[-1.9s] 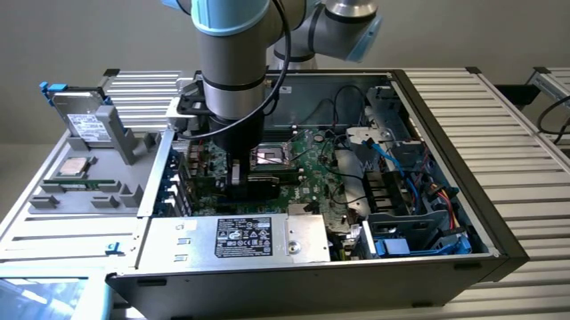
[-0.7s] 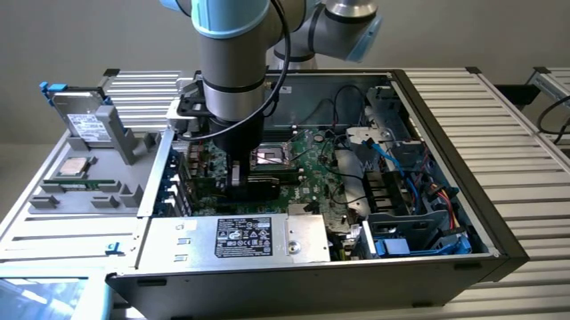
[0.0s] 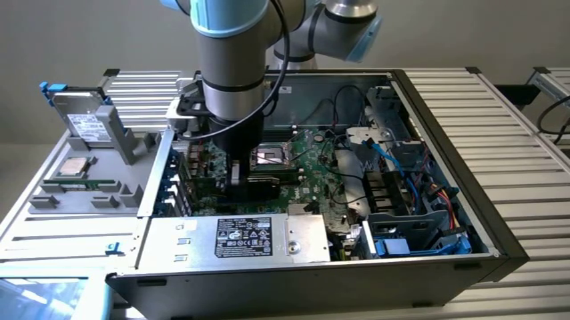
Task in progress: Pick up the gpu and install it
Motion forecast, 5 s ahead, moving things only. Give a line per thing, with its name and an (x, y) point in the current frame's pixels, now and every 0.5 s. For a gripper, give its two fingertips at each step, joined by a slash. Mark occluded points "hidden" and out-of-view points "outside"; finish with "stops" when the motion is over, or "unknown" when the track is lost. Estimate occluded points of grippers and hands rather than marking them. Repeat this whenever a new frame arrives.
gripper: (243, 186)/(242, 198) (244, 178)/(242, 196) (243, 169)/(241, 186) (242, 160)/(240, 177) (242, 160)/(240, 177) (242, 160)/(240, 177) (241, 163)/(240, 174) (241, 167)/(241, 170) (236, 170)/(236, 170) (231, 172)/(231, 172) (229, 173)/(229, 174)

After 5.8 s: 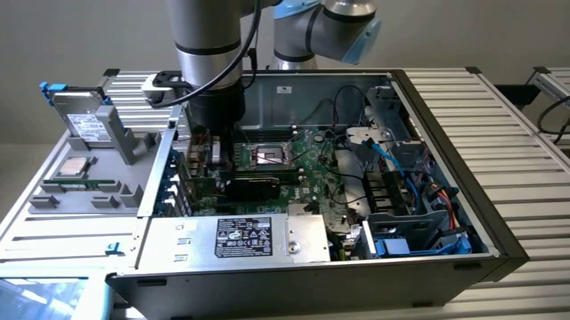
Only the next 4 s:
gripper: (229, 177)/(229, 177) (230, 180)/(230, 181) (231, 173)/(231, 174) (243, 172)/(243, 173) (245, 176)/(245, 176) (246, 179)/(246, 180) (245, 176)/(245, 176) (243, 167)/(243, 168) (243, 164)/(243, 165)

